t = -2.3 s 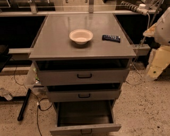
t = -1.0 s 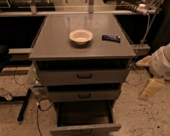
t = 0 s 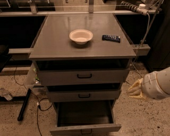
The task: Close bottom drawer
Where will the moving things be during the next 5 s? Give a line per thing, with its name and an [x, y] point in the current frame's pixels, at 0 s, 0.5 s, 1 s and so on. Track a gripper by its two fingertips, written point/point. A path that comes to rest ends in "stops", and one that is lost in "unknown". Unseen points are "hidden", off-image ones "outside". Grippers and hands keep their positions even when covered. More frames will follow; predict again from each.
robot gripper with yellow fingers: [127, 92]/[129, 95] [126, 96]/[128, 100] [125, 100]/[127, 104] [124, 105]/[126, 109] [123, 110]/[125, 114] [122, 115]/[124, 118] [121, 118]/[123, 121] [119, 120]/[120, 123] [115, 122]/[116, 125] [111, 124]/[112, 127] [108, 129]/[109, 131]

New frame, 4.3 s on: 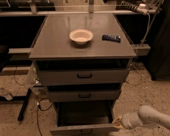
gray drawer with black handle: [85, 118] [85, 118] [85, 118] [85, 118] [85, 118] [85, 118] [85, 118] [85, 117] [85, 114] [84, 107] [84, 104]
robot gripper with yellow fingers: [112, 123]/[113, 126] [109, 127]/[110, 130] [107, 130]/[109, 132] [106, 130]/[108, 133] [104, 130]/[105, 132] [102, 130]/[103, 132] [101, 130]/[102, 132] [101, 128]/[102, 133] [102, 122]/[103, 135] [100, 113]/[101, 135] [96, 112]/[97, 131]

